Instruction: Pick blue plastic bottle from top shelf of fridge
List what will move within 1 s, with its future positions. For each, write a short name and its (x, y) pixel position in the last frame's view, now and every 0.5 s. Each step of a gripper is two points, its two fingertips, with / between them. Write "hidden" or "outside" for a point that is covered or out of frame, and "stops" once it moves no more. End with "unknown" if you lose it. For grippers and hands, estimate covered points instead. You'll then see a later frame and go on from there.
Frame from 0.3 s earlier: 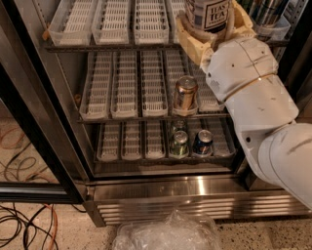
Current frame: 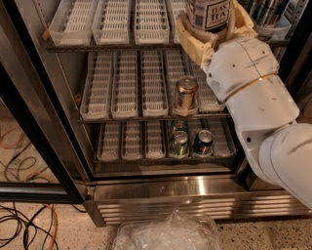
tea bottle with blue label: (208, 14) (204, 17) (198, 28)
robot gripper: (183, 14)/(226, 0) (178, 21)/(223, 7) (171, 46)/(219, 28)

